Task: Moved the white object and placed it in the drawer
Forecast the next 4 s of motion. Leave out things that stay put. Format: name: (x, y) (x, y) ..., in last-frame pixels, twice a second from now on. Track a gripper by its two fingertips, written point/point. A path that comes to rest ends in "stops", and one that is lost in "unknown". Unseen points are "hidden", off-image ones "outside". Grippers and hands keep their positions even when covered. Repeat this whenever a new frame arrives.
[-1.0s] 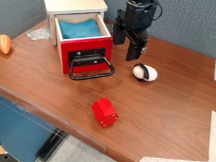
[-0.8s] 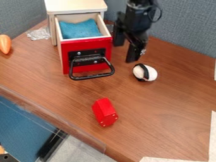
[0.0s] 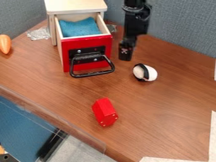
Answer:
white sushi toy with black band: (145, 73) (145, 73) (146, 72) (142, 70) (142, 42) (119, 23) (92, 7) (85, 18) (77, 28)
black robot gripper: (125, 60)/(130, 43) (138, 75)/(142, 58) (139, 80)/(145, 66) (135, 78)/(140, 66) (134, 51)/(139, 40) (111, 34)/(116, 23) (86, 18)/(91, 8) (81, 22)/(84, 10) (76, 25)/(78, 13)

